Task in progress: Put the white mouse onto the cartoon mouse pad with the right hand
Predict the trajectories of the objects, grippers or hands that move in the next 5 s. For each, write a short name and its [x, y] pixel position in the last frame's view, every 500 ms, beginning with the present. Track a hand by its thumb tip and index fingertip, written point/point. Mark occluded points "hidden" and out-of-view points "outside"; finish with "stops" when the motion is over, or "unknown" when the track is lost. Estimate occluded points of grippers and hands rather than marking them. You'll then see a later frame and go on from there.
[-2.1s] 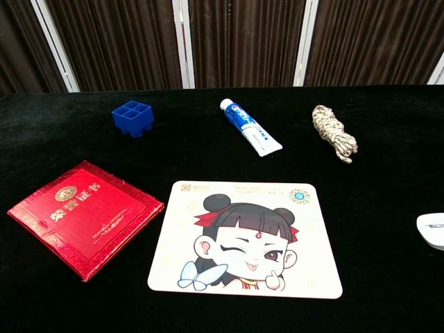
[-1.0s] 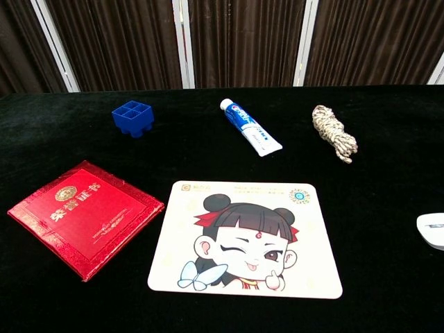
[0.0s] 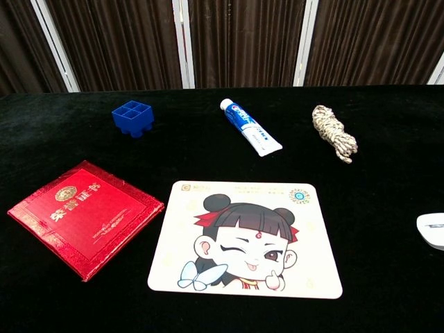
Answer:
white computer mouse: [443, 232] [443, 232] [443, 232] [443, 232] [443, 230] [443, 219] [443, 210] [443, 204] [443, 197] hidden hidden

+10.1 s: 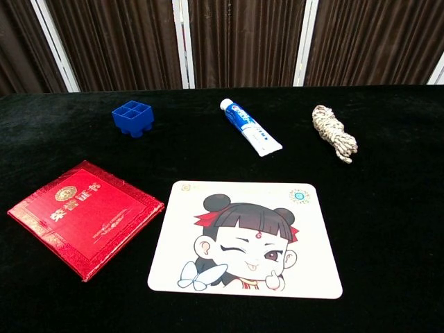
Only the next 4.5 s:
white computer mouse: hidden hidden [431, 173] [369, 178] [305, 195] [260, 214] [246, 224] [245, 225] [244, 230] [244, 230]
five-fingered robot hand: outside outside [443, 193]/[412, 162] [388, 197]/[348, 170] [326, 213]/[285, 188] [280, 229]/[240, 207] [266, 239]/[225, 217] [270, 235]/[226, 210] [285, 222]/[230, 192] [388, 163]/[343, 111]

